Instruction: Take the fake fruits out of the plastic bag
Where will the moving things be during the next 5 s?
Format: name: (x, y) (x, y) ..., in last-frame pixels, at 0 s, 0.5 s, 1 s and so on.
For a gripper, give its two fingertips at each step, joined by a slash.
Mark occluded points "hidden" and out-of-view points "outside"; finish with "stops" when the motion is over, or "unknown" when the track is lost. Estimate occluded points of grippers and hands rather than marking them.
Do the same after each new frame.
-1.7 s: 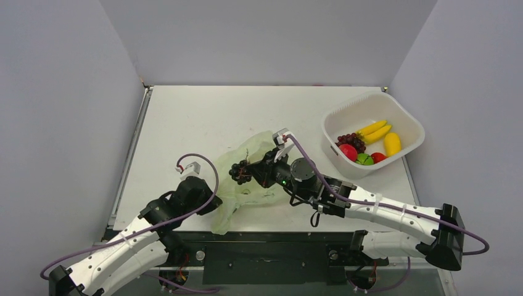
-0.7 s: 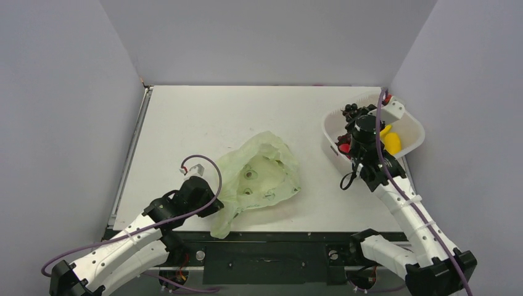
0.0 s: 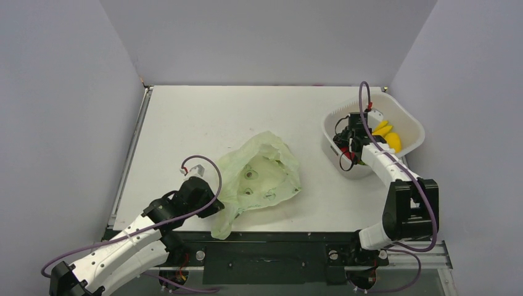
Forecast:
light green plastic bag: (256, 177) (256, 177) (256, 177) (256, 175) (257, 172) (255, 175) (253, 175) (247, 172) (240, 178) (233, 174) (229, 170)
small yellow fruit: hidden hidden hidden hidden (279, 161) (279, 161) hidden (243, 171) hidden hidden hidden
robot's left gripper: (223, 206)/(223, 206) (224, 207)/(224, 207) (224, 208)/(224, 208) (227, 202)/(227, 202) (234, 192)/(234, 192) (233, 199)/(233, 199) (232, 204)/(232, 204) (231, 194)/(231, 194) (217, 210)/(217, 210) (221, 209)/(221, 209) (222, 207)/(222, 207)
robot's right gripper: (345, 140)/(347, 141) (343, 127)/(357, 136) (281, 146)/(299, 141) (251, 183)/(256, 176) (255, 179)/(262, 174) (259, 166)/(271, 161) (257, 154)/(273, 148) (245, 162)/(265, 154) (238, 164)/(258, 155) (236, 148)/(256, 142) (236, 143)/(250, 140)

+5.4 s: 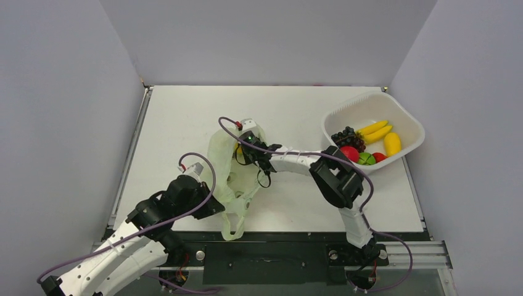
light green plastic bag: (234, 172) (243, 178) (249, 183) (253, 190) (253, 190) (251, 187) (248, 184) (244, 181) (234, 178) (232, 177) (242, 177)
small yellow fruit: (241, 151) (244, 166) (250, 171) hidden hidden hidden hidden hidden hidden (232, 150) (244, 151)
robot's left gripper: (224, 208)/(224, 208) (223, 205)/(223, 205) (226, 213)/(226, 213) (234, 223)/(234, 223) (235, 221)/(235, 221) stops
robot's right gripper: (246, 153)/(248, 153) (250, 170)/(250, 170) (246, 177)/(259, 172) (247, 181)/(259, 175) (250, 173)/(258, 169) (244, 167)/(254, 162) (240, 161)/(249, 157) (231, 159)/(246, 152) (224, 153)/(241, 145) (233, 152)/(237, 150) (248, 158)/(251, 157)

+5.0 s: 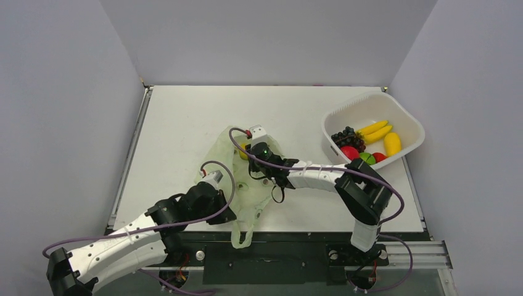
light green plastic bag: (243, 177) (249, 174) (248, 179) (247, 180) (245, 179) (247, 177) (251, 174) (249, 153) (231, 137) (214, 131) (214, 136)
small yellow fruit: (245, 151) (252, 159) hidden hidden hidden hidden hidden (286, 150) (294, 153) hidden hidden
robot's left gripper: (236, 217)/(236, 217) (234, 213)/(234, 213) (234, 218)/(234, 218) (235, 218)/(235, 218) (237, 218)/(237, 218) (236, 217)/(236, 217) (234, 215)/(234, 215) (217, 181)/(217, 181) (185, 154)/(185, 154) (177, 153)/(179, 153) (169, 147)/(178, 145)
robot's right gripper: (249, 158)/(252, 157) (251, 173)/(254, 171) (249, 159)/(261, 155) (243, 156)/(260, 149) (247, 158)/(260, 153) (245, 159)/(259, 153) (246, 184)/(259, 176) (276, 156)/(292, 151) (290, 157)/(306, 155) (302, 138)/(319, 138) (346, 127)/(360, 133)

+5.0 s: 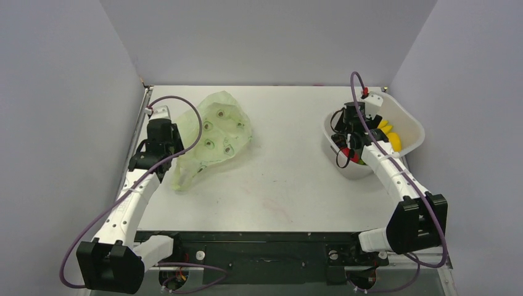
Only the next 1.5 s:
robot's left gripper: (170, 147)/(177, 145) (173, 147)/(180, 146) (180, 146)/(202, 145) (173, 139)/(197, 139)
robot's right gripper: (345, 125)/(360, 131) (345, 138)/(363, 146) (339, 136)/(364, 145) (346, 141)/(371, 146)

